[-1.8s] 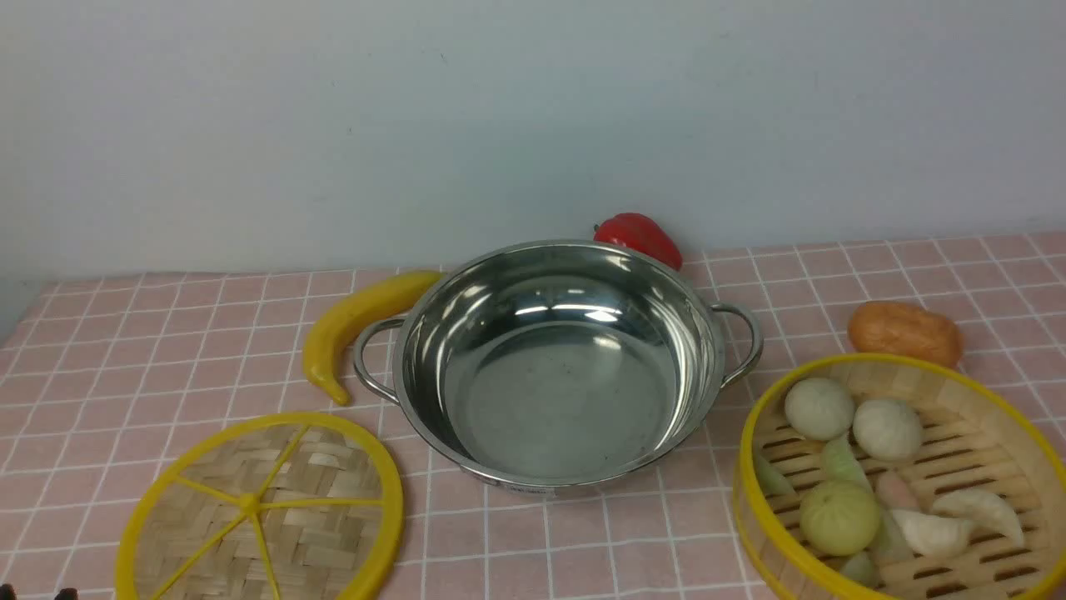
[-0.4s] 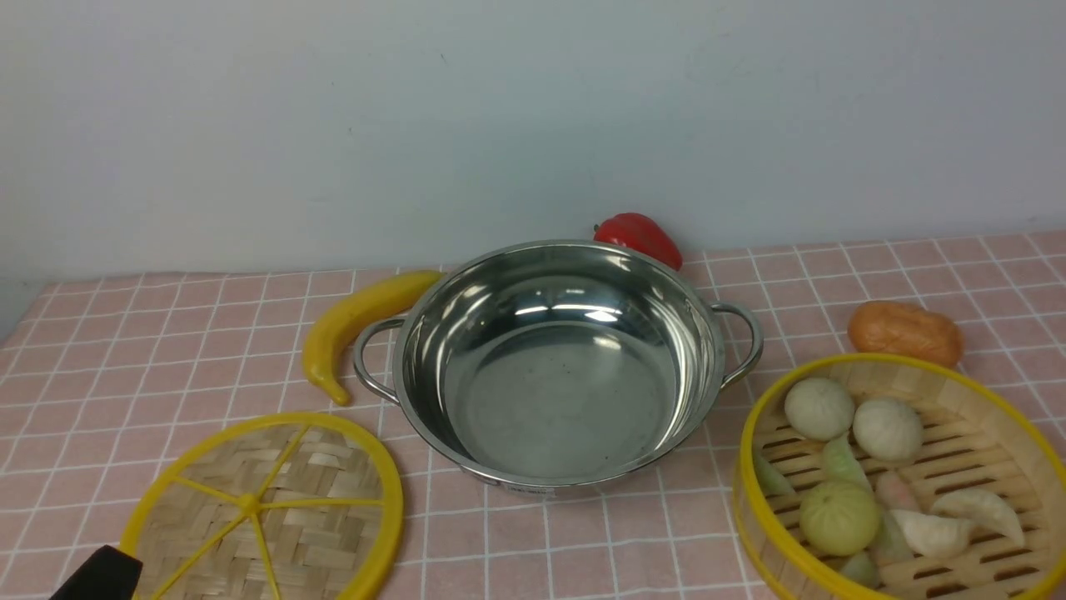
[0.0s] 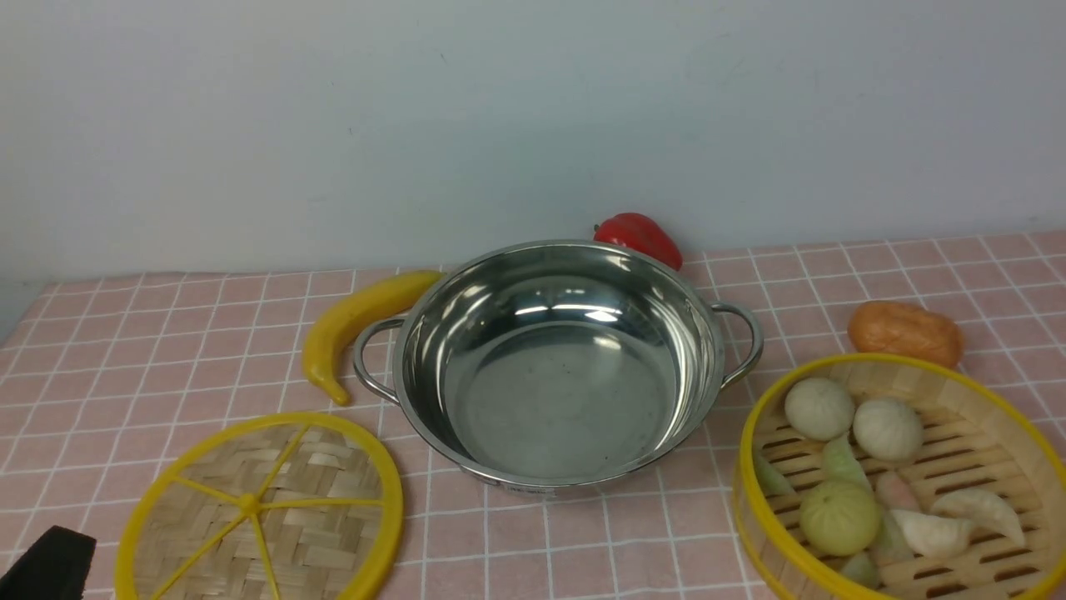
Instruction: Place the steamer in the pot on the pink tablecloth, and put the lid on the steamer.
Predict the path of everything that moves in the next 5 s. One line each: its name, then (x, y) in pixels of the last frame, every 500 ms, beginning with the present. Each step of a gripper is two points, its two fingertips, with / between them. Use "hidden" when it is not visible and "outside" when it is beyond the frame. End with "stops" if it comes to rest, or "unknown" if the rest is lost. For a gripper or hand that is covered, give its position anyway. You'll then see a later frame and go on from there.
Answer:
yellow-rimmed bamboo steamer with dumplings: (908, 495) (908, 495) (908, 495) (908, 495) (908, 495) (923, 489) (961, 473) (799, 368) (593, 288) (554, 330) (559, 357)
robot's left gripper: (69, 561)/(76, 540) outside outside (111, 492)/(147, 487) (29, 491)/(72, 487) (33, 492)/(78, 486) (33, 492)/(80, 486) (35, 490)/(83, 484) (39, 490)/(87, 484) (40, 487)/(88, 481) (44, 481)/(92, 475)
robot's right gripper: outside outside outside outside outside (1044, 479)/outside outside (1055, 278)/outside (667, 229)/(675, 228) (668, 296)/(676, 295) (664, 321)/(671, 320)

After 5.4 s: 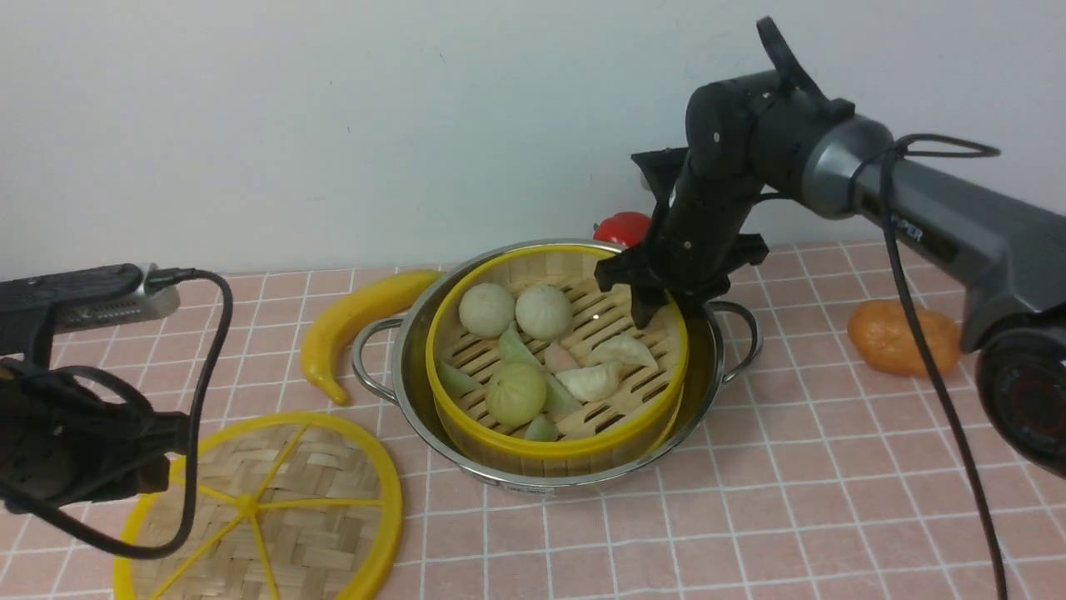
yellow-rimmed woven bamboo lid: (258, 520) (258, 520) (242, 493) (201, 426) (240, 377) (398, 358) (556, 338) stops
robot's left gripper: (119, 480)/(160, 475) (210, 484)/(244, 477) (240, 512)/(272, 506) (216, 490)/(234, 488) (316, 255)/(335, 259) (534, 281)/(549, 289) (553, 293)/(568, 302) (552, 299)/(567, 307) (547, 304)/(562, 312) (549, 305)/(563, 313) (529, 283)/(576, 308)
robot's right gripper: (639, 320)/(675, 314) (648, 161)/(711, 148) outside outside outside outside outside outside outside outside outside

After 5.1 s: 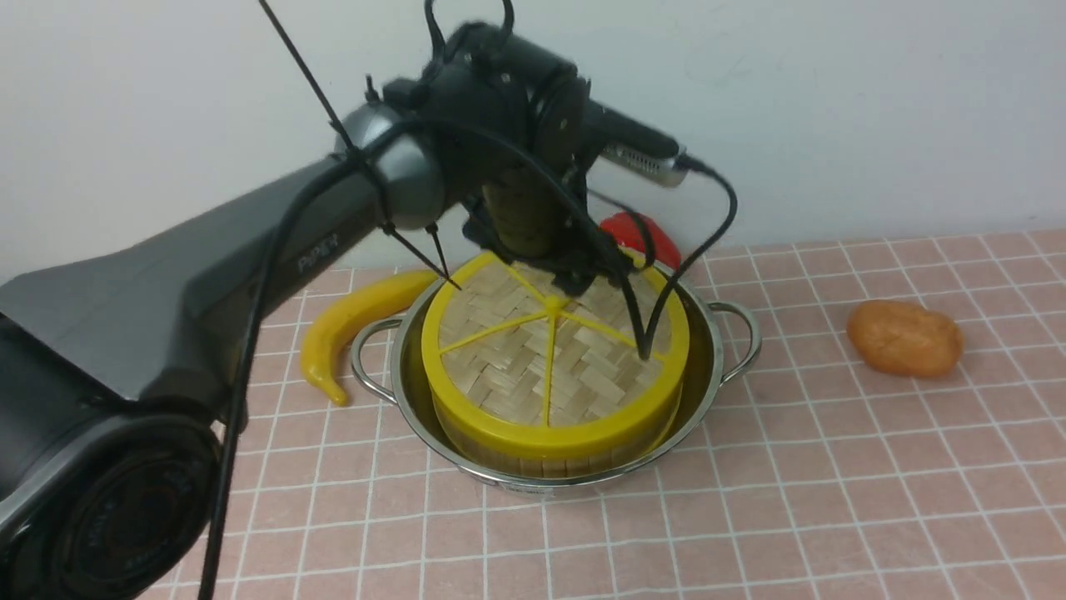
robot's left gripper: (522, 254)/(578, 285) (476, 84)/(541, 113) (437, 207)/(437, 207) (310, 334)/(311, 334) (189, 390)/(192, 393) (100, 510)/(107, 511) (49, 586)/(58, 587) (45, 587)/(62, 587) (42, 587)/(65, 588) stops

